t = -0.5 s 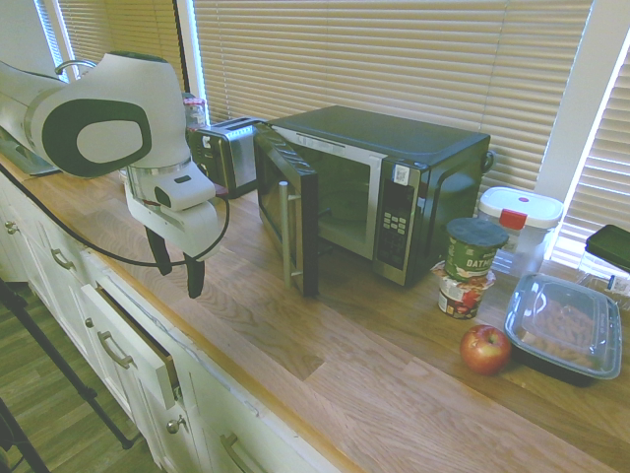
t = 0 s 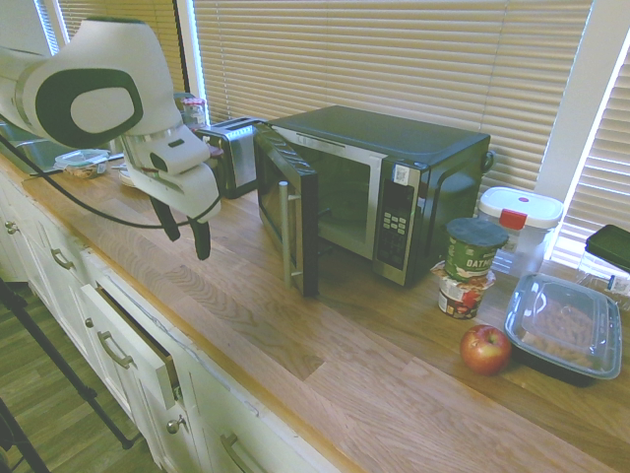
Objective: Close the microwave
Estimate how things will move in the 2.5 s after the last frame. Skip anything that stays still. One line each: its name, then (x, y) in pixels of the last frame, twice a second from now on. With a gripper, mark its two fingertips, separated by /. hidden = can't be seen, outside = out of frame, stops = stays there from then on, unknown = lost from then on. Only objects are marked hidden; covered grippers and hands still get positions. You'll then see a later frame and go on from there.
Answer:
black microwave door: (285, 205) (285, 205) (293, 202) (303, 199) (314, 196) (315, 195)
gripper: (201, 253)/(177, 237) (243, 213)/(221, 199) (294, 196)/(272, 183) (329, 193)/(307, 180) (318, 197)/(297, 182) (264, 240)/(242, 221)

